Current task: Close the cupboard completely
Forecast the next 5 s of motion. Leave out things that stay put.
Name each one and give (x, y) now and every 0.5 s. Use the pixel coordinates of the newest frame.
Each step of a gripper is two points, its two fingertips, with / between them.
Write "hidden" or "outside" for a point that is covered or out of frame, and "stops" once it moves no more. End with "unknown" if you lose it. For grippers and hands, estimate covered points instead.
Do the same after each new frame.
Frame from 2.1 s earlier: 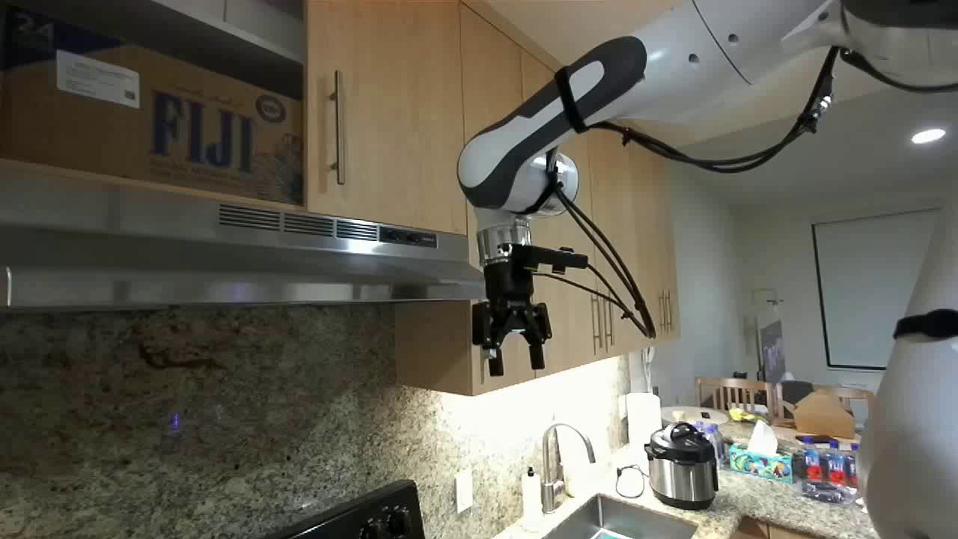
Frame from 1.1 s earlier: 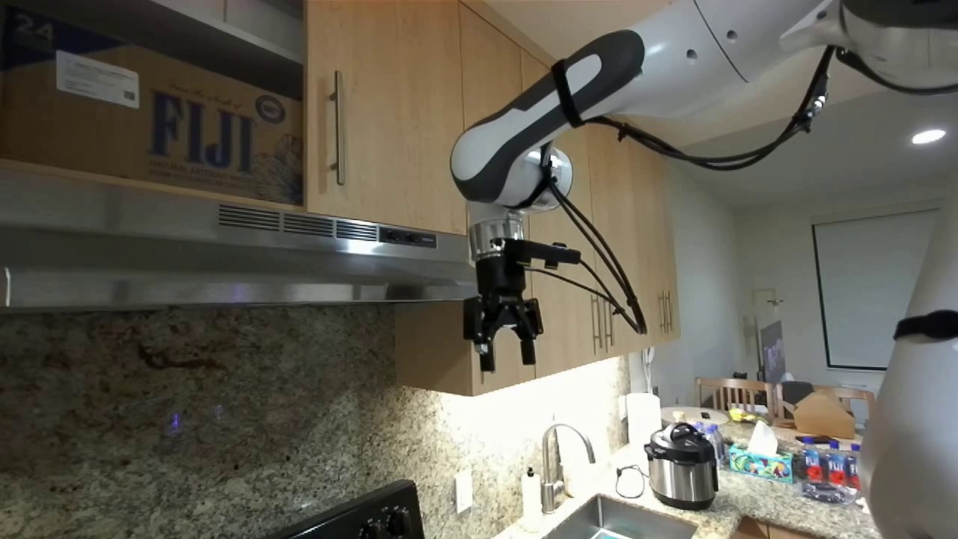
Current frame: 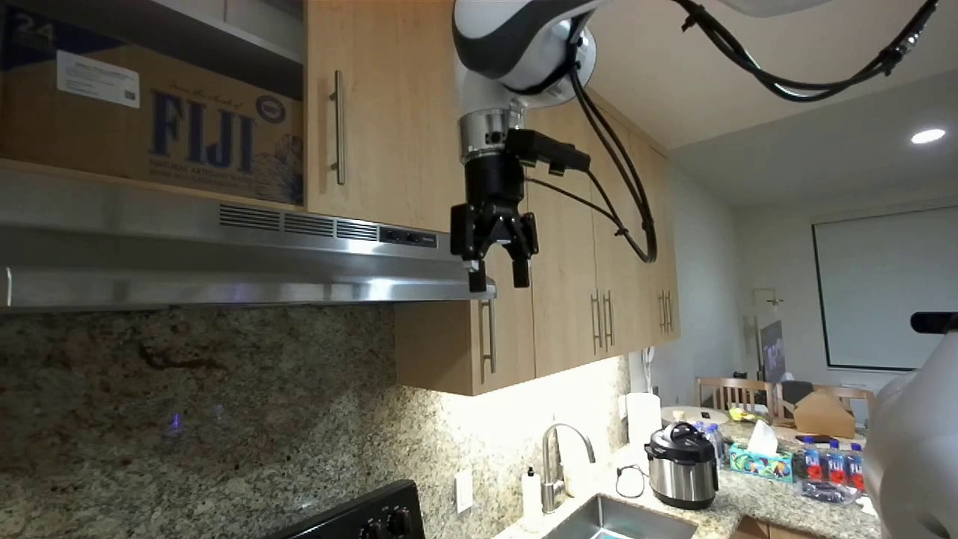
gripper: (522, 288)/(481, 293) (506, 256)/(450, 263) (489, 207)/(421, 209) (465, 135)/(392, 133) (418, 68)/(338, 56) outside outside outside outside outside outside

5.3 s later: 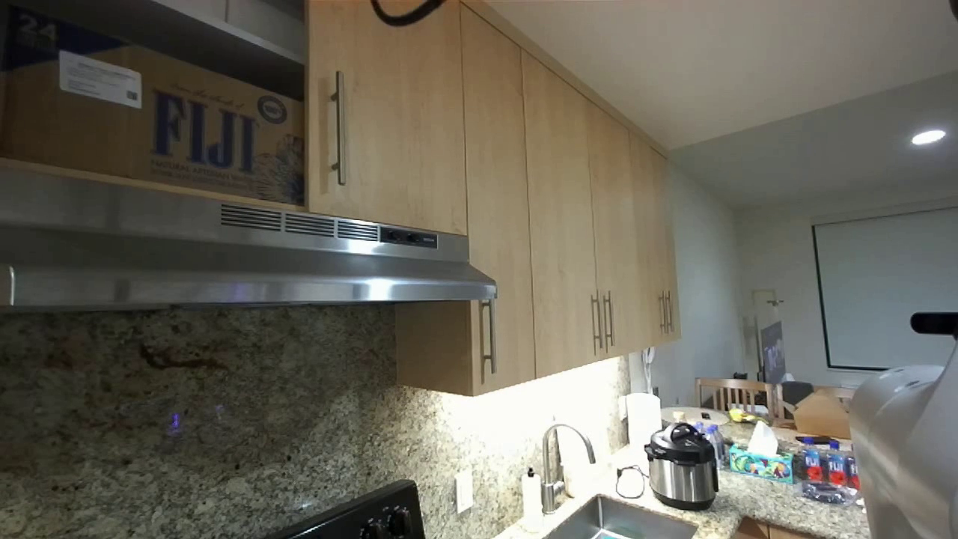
wooden cupboard door: hidden hidden hidden (71, 47) (128, 61) (161, 74) (163, 78) (165, 81) (166, 84) stops
gripper: outside outside outside outside outside outside (406, 20)/(346, 9) (399, 47)/(343, 36) (397, 51)/(342, 37) (408, 53)/(355, 39) (430, 63)/(381, 52)

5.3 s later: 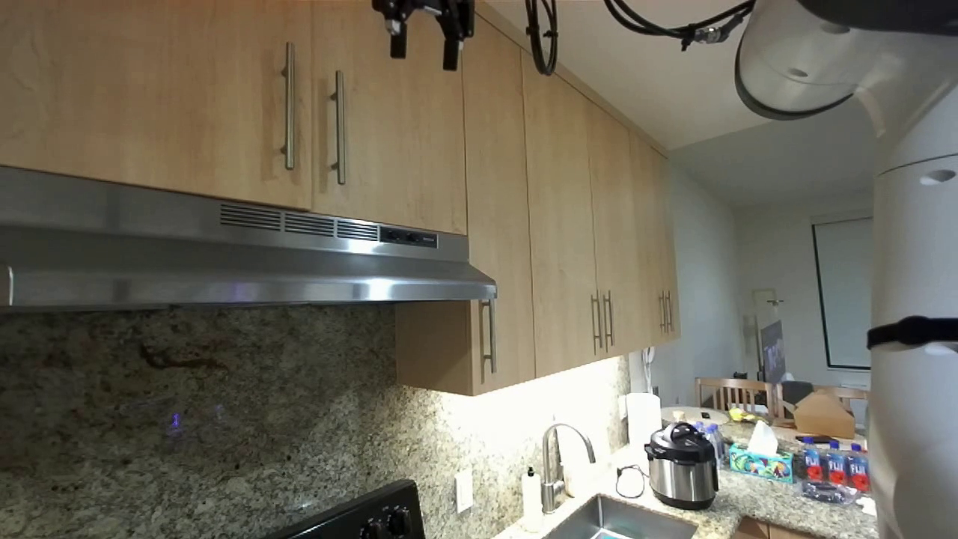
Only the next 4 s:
gripper: (449, 70)/(401, 60) (461, 73)/(414, 60) (481, 79)/(433, 62) (433, 195)/(380, 183) (412, 295)/(356, 296) (434, 266)/(374, 266) (513, 308)/(464, 324) (521, 370)/(492, 400) (505, 408)/(484, 440)

